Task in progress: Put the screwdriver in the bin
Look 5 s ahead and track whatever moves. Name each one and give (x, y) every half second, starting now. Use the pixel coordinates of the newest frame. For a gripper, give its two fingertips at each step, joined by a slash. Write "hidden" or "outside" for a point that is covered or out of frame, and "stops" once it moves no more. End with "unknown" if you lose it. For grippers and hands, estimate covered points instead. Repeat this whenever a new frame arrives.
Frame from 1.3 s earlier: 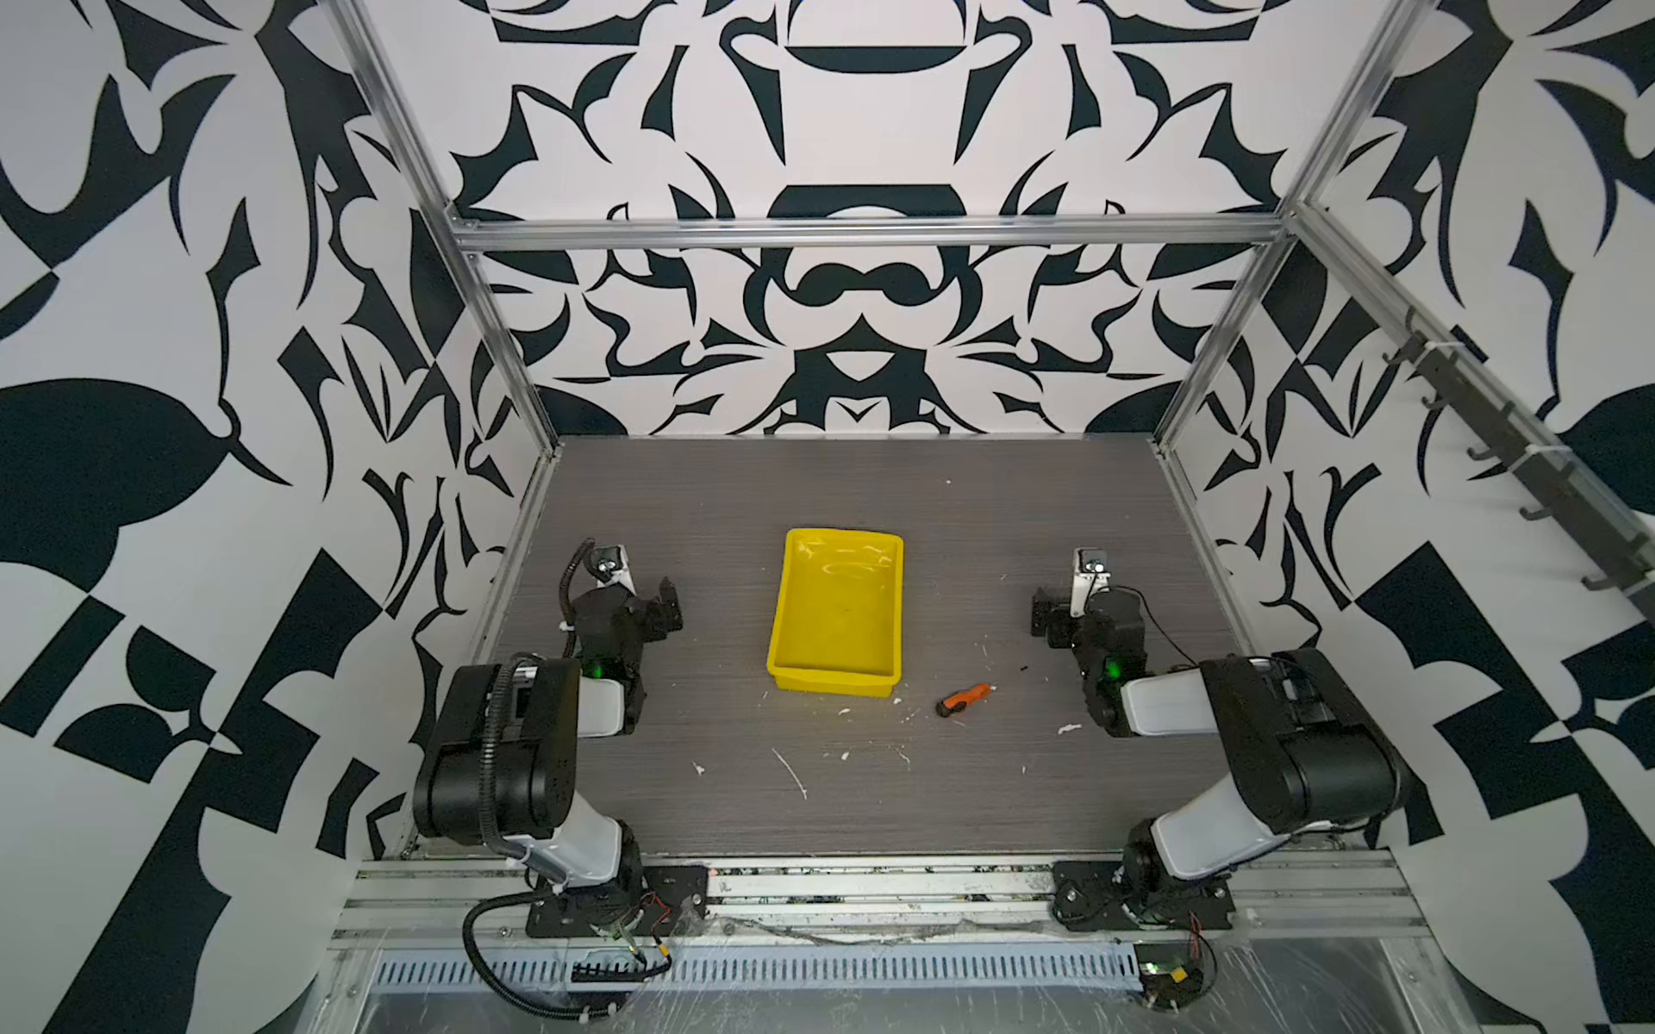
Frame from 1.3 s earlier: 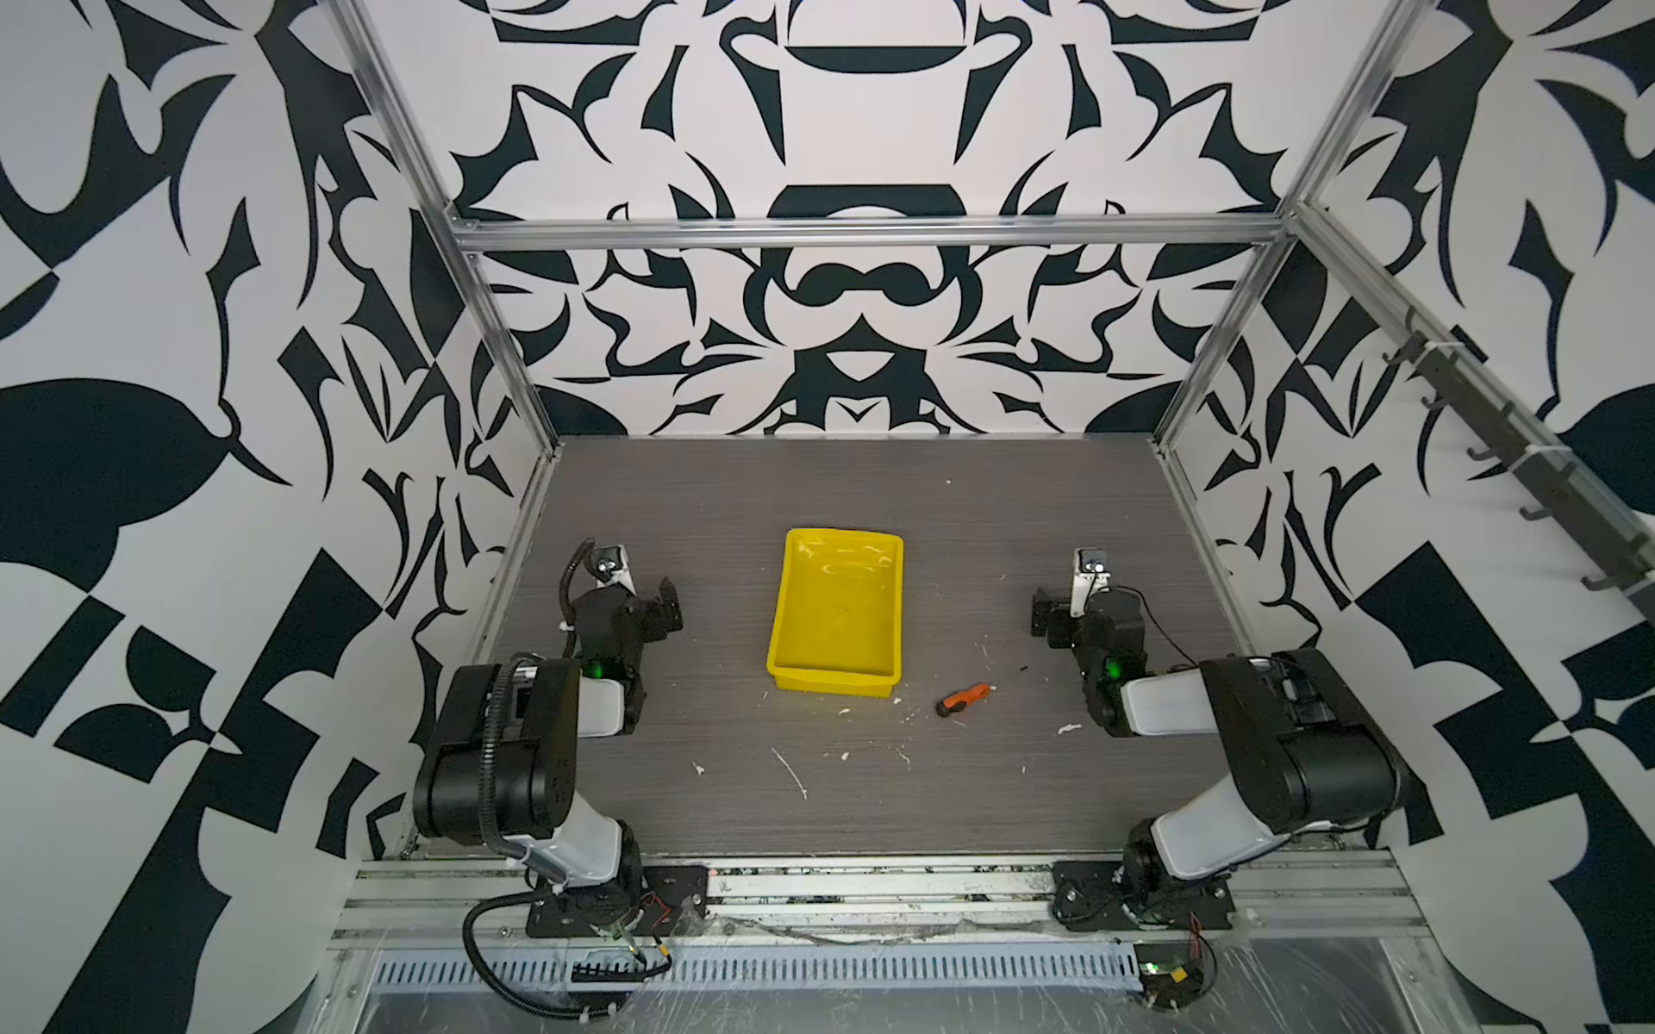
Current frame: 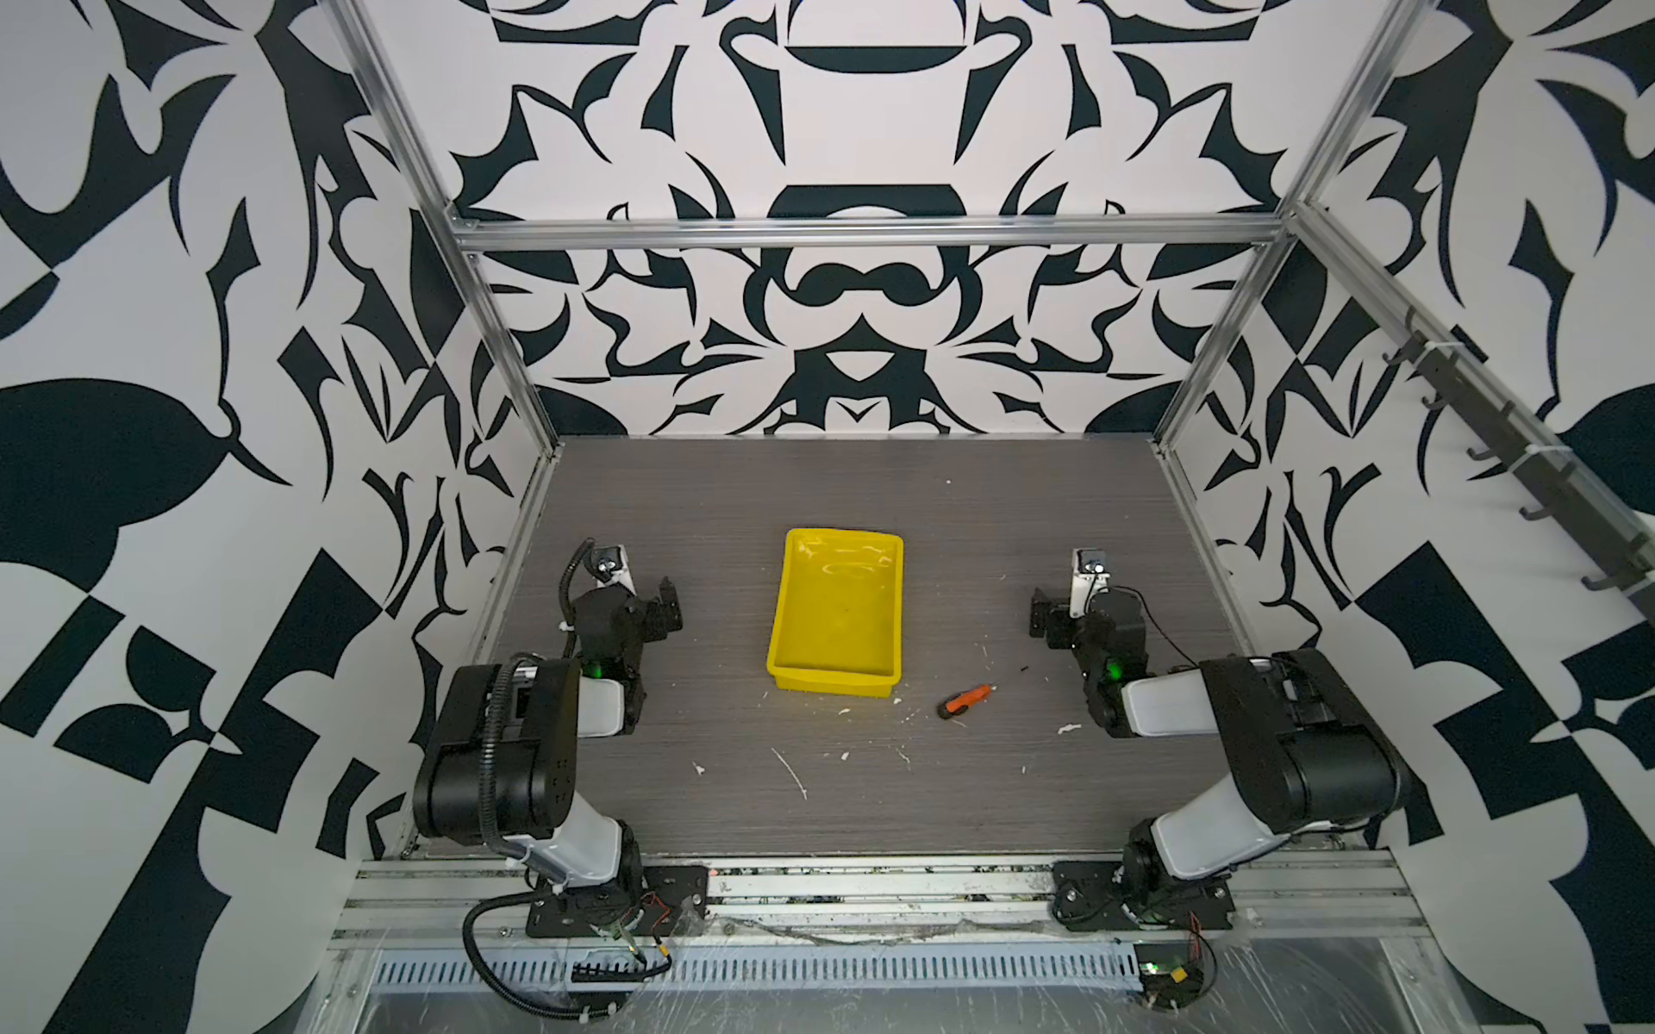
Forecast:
left gripper: (595, 584)/(667, 582) (602, 580)/(675, 576) (605, 591)/(669, 588) (614, 599)/(668, 607) (616, 612)/(658, 633) (612, 621)/(650, 647) stops
right gripper: (1040, 595)/(1122, 595) (1043, 593)/(1128, 595) (1067, 576)/(1137, 567) (1047, 631)/(1096, 613) (982, 677)/(1016, 697) (950, 685)/(976, 722) (952, 699)/(971, 725) (967, 712)/(982, 730) (899, 676)/(912, 690) (822, 643)/(836, 654) (827, 626)/(843, 636)

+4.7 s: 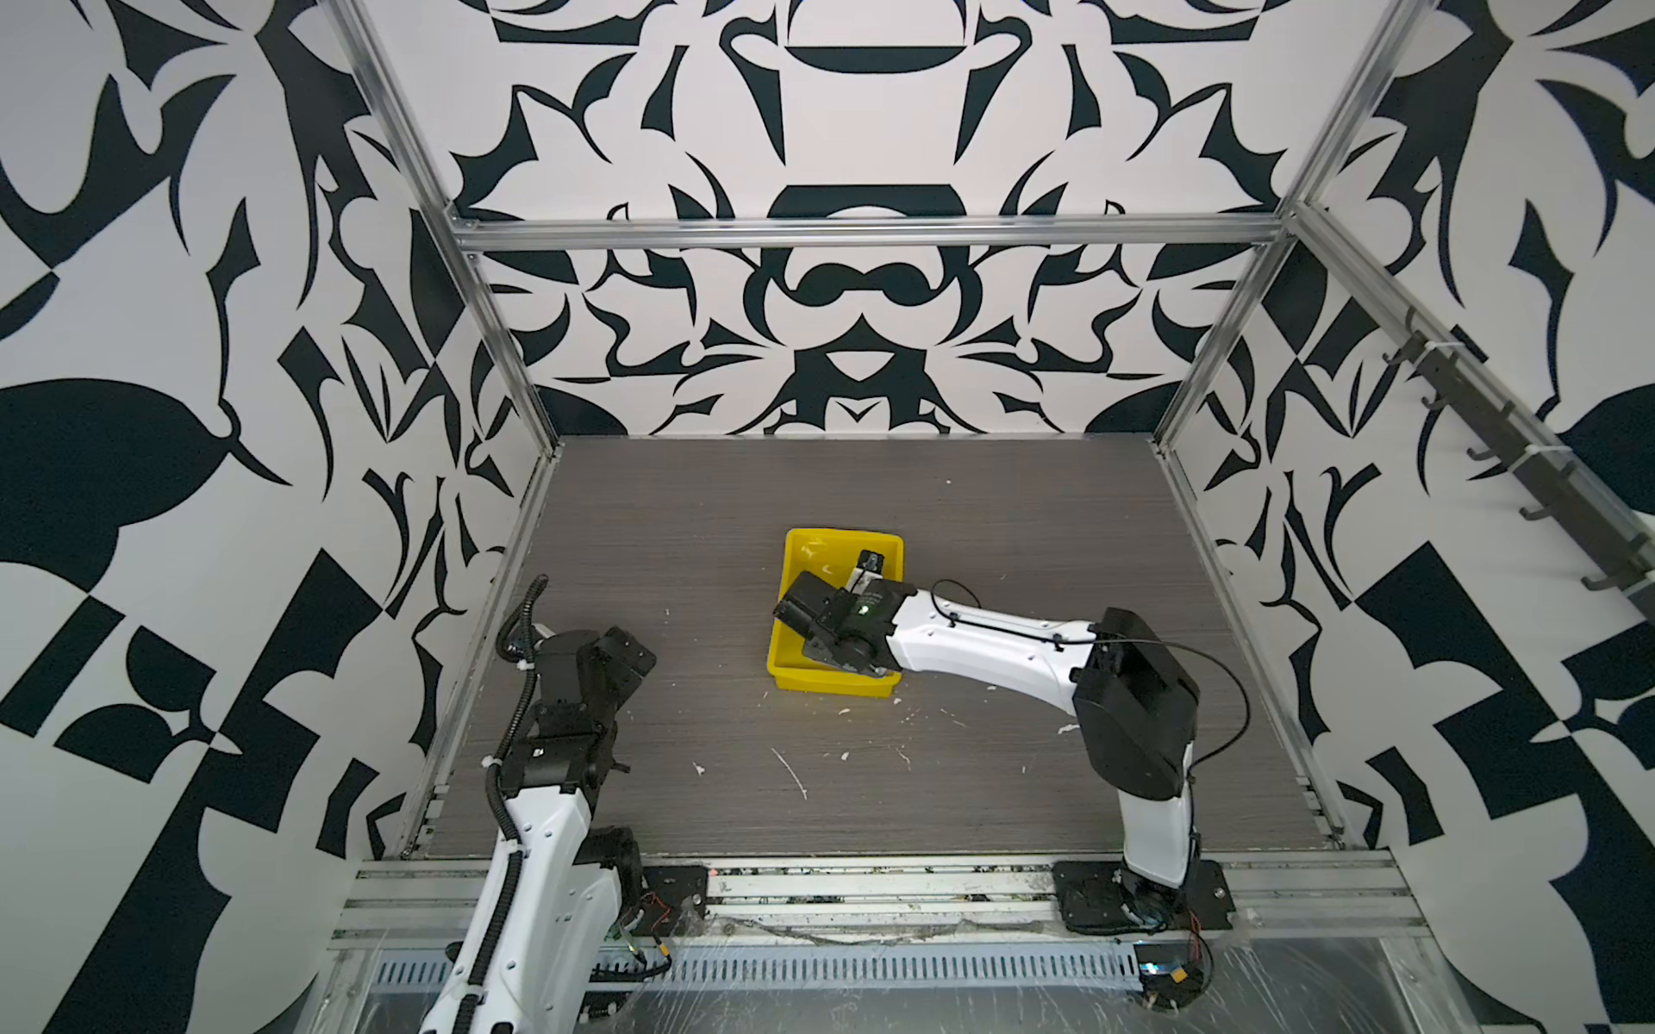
left gripper: (615, 633)/(654, 659) (613, 633)/(652, 659) (614, 633)/(653, 659) (615, 633)/(654, 659) (615, 633)/(654, 659) (615, 633)/(654, 662) (621, 631)/(658, 658) (625, 601)/(655, 622) (628, 549)/(658, 565) (604, 602)/(663, 599) (596, 587)/(666, 584)
right gripper: (804, 638)/(820, 649) (826, 620)/(852, 633) (867, 606)/(930, 613) (957, 602)/(1052, 595) (1021, 614)/(1114, 610) (1045, 605)/(1138, 605) stops

